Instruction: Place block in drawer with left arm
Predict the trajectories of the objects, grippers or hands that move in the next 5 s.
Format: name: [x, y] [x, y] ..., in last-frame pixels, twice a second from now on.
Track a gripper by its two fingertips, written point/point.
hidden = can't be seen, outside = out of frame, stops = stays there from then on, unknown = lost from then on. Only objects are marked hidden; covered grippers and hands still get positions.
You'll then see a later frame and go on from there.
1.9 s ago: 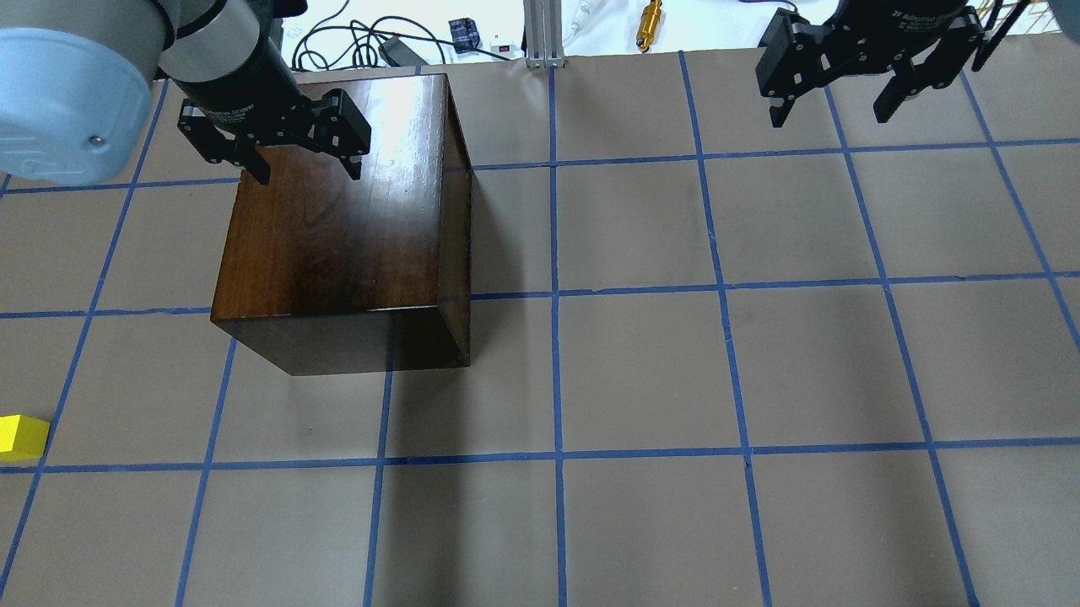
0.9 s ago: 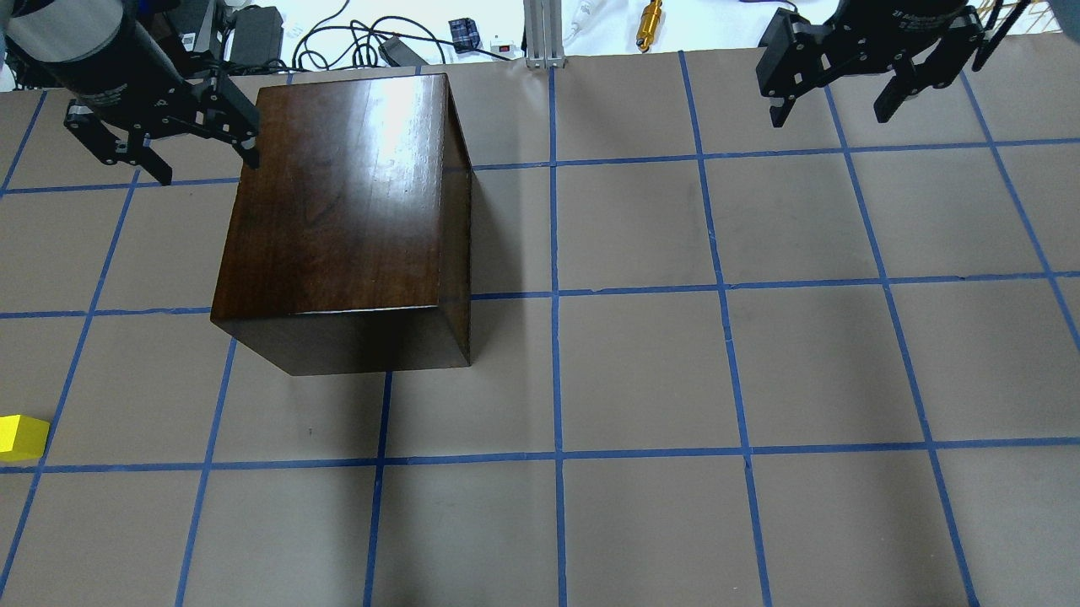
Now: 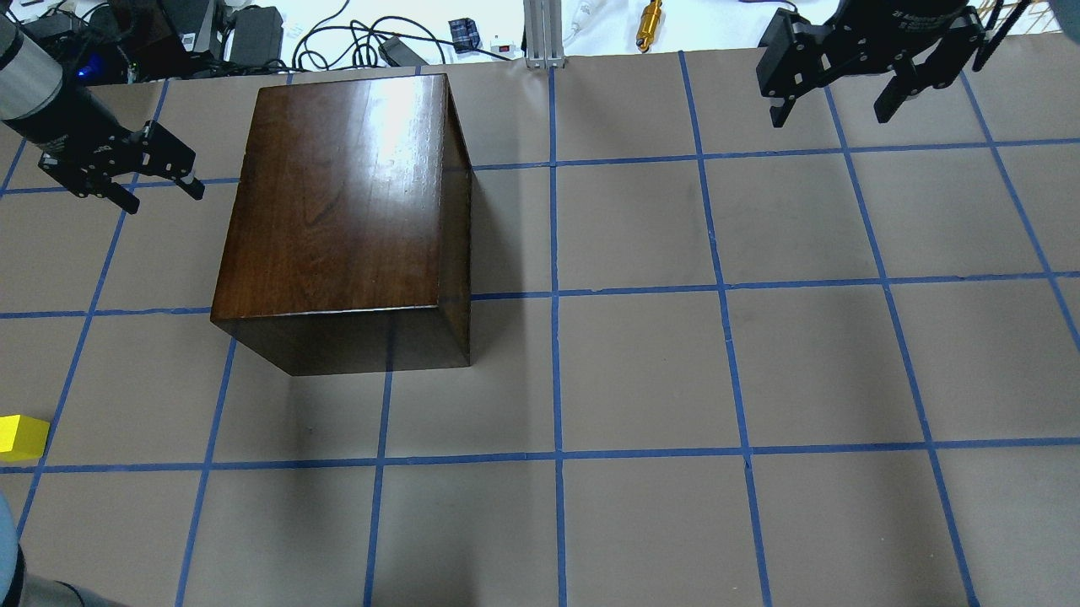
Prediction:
wooden drawer: hidden hidden hidden hidden hidden hidden [307, 221] [290, 222] [271, 224] [255, 226] [246, 228]
left gripper: [133, 211]/[199, 196] [152, 224]/[214, 210] [170, 235]/[226, 221] [182, 238]/[232, 221] [192, 244]/[238, 219] [194, 247]/[239, 222] [171, 249]/[219, 226] [143, 253]/[193, 231] [124, 258]/[173, 236] [107, 264]/[155, 240] [97, 266]/[144, 243]

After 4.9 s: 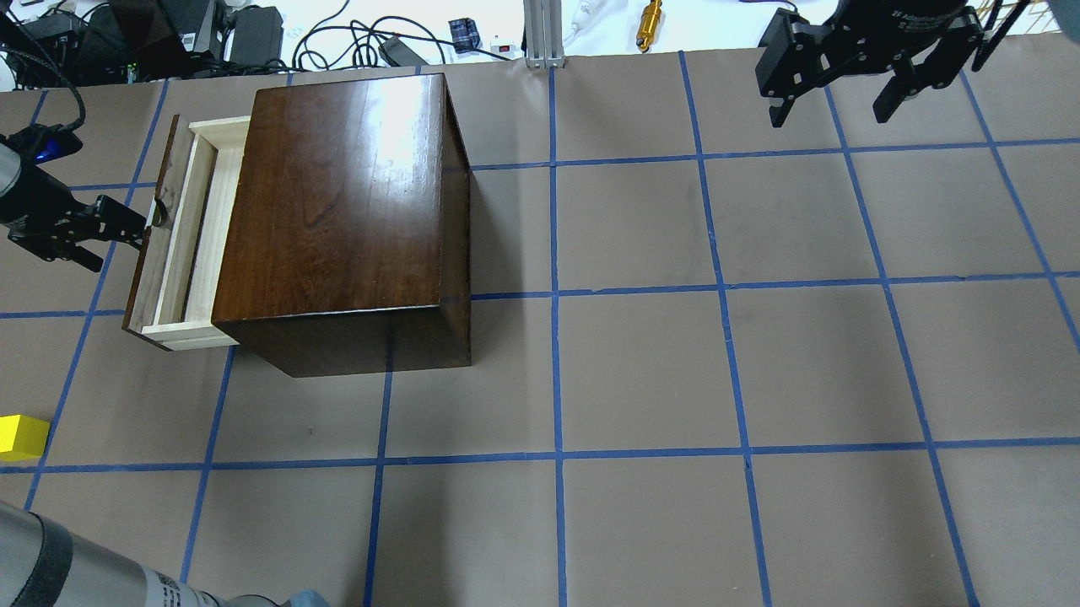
left gripper: [98, 266]/[145, 243] [95, 265]/[141, 243] [90, 261]/[137, 241] [62, 312]/[92, 280] [33, 364]/[46, 320] [8, 415]/[5, 360] [8, 450]/[8, 389] [7, 467]/[12, 403] [8, 471]/[20, 406] [10, 474]/[27, 409] [16, 475]/[32, 411]

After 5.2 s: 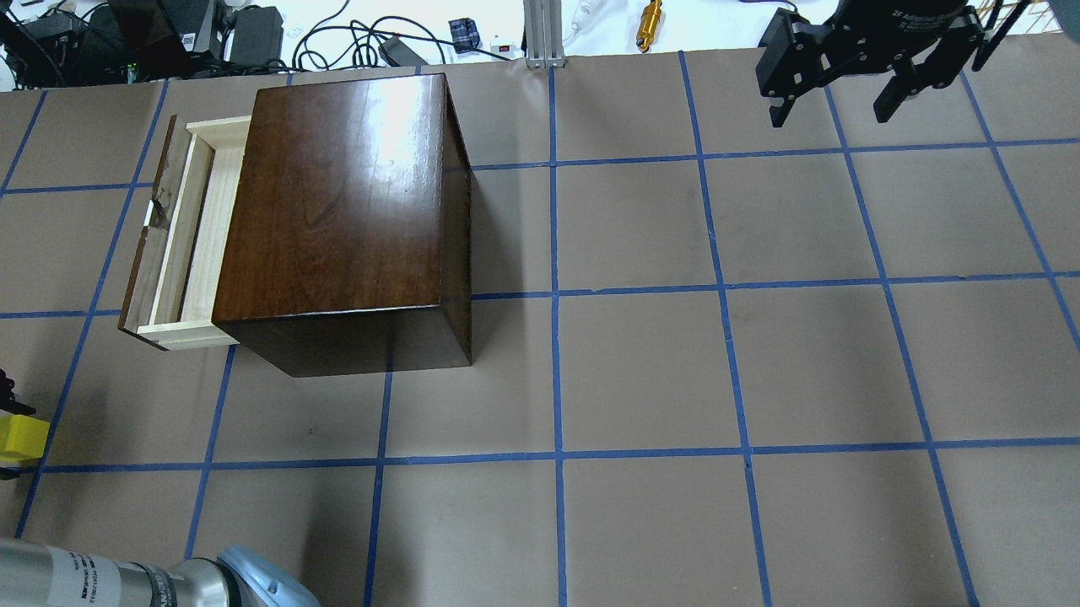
yellow block: [20, 438] [19, 440] [16, 440] [6, 432] hidden hidden [20, 211] [93, 199] [172, 187] [191, 201] [197, 208]
left gripper: [19, 475]/[34, 411] [25, 472]/[26, 413] [27, 466]/[17, 413] [12, 458]/[6, 405] outside outside [24, 244]/[15, 175] [98, 232]/[89, 167] [178, 219]/[170, 158] [198, 229]/[191, 172] [203, 237]/[200, 179]

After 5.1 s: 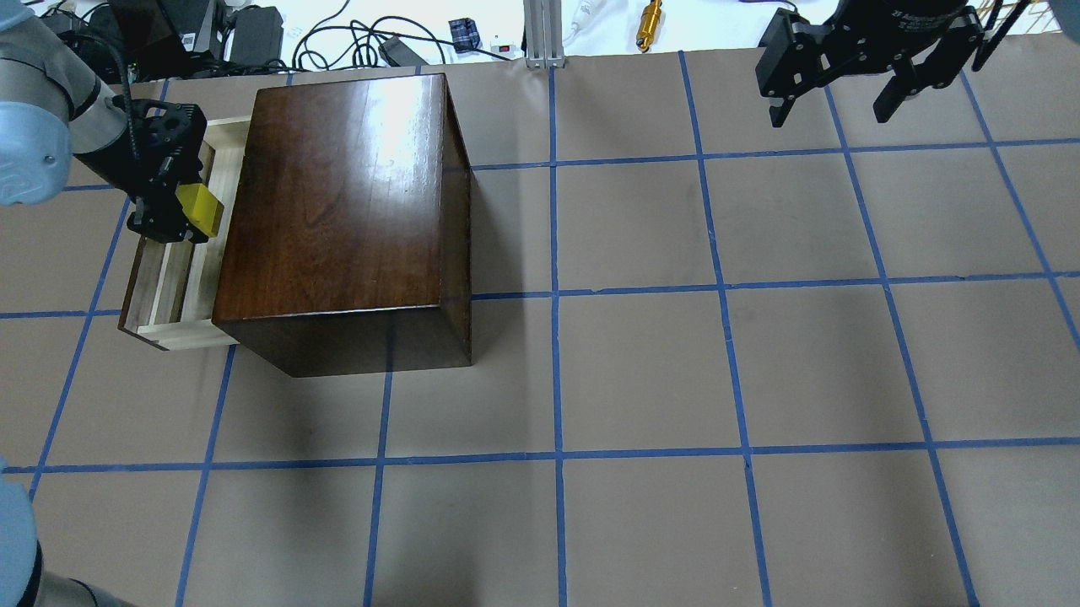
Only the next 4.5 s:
yellow block: [197, 209] [201, 216] [203, 227] stops
left gripper: [204, 238]/[201, 180] [207, 245]/[206, 187] [201, 246]/[211, 195] [186, 236]/[198, 184] [226, 213]/[214, 164] [280, 208]/[253, 166] [318, 199]/[262, 173] [336, 188]/[253, 178] [320, 182]/[228, 182] [305, 175]/[204, 185]

